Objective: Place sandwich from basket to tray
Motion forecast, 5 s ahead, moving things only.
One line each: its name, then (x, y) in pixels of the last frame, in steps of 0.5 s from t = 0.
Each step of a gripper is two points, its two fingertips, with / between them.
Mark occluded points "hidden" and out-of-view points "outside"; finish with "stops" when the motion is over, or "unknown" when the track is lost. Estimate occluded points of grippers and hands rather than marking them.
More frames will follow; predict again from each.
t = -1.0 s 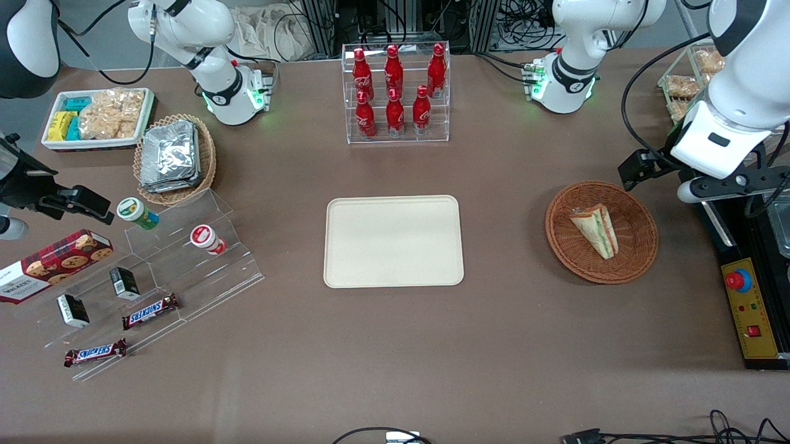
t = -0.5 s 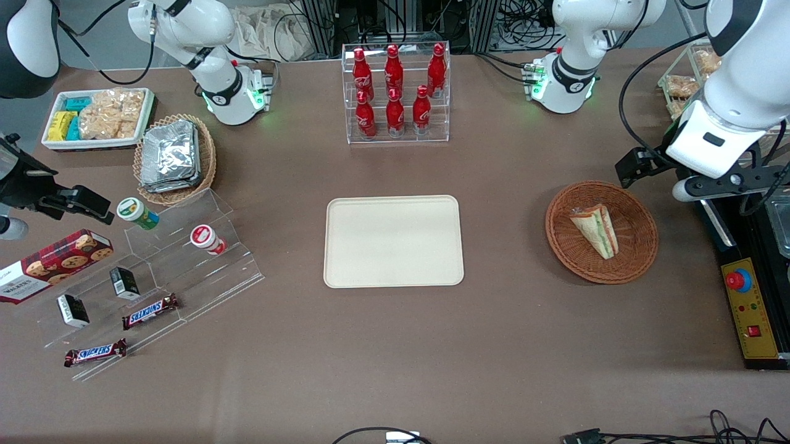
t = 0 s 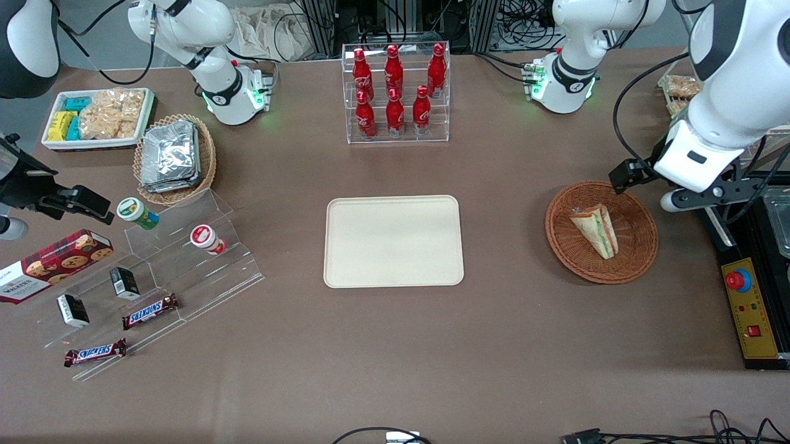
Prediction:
wrapped triangular sandwich: (597, 229) (597, 229) (597, 229) (597, 229) (598, 232) (604, 224) (636, 191) (619, 166) (495, 151) (461, 179) (454, 207)
gripper: (619, 190)/(667, 182) (613, 206)/(651, 192) (592, 227)/(622, 213) (582, 233)/(609, 220) (587, 232)/(601, 225) (597, 224)/(603, 222) (635, 184)/(644, 182) (615, 147)/(624, 147) (490, 128)/(499, 129) (456, 156)/(463, 158) (448, 194)/(454, 195)

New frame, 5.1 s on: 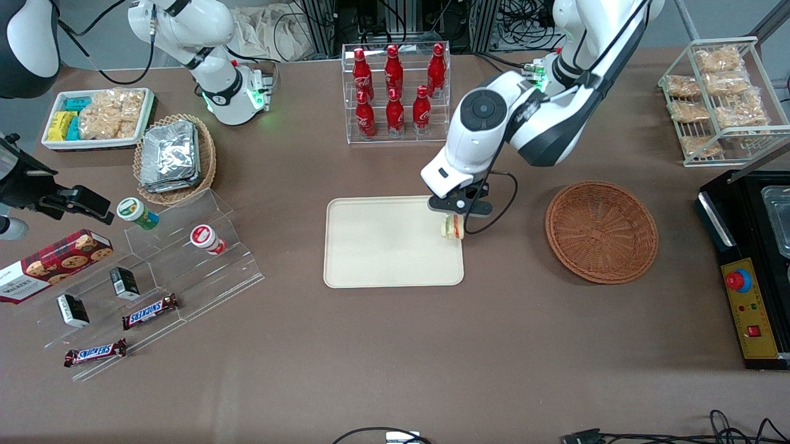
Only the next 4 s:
wrapped triangular sandwich: (453, 215) (450, 220) (447, 226) stops
gripper: (450, 202)/(456, 203) (447, 220)/(452, 220) (443, 222)/(449, 222) (434, 223)/(462, 223) (442, 228)/(478, 225) (477, 199)/(522, 193) (562, 193)/(613, 189) (632, 194)/(683, 192) (641, 177)/(689, 174)

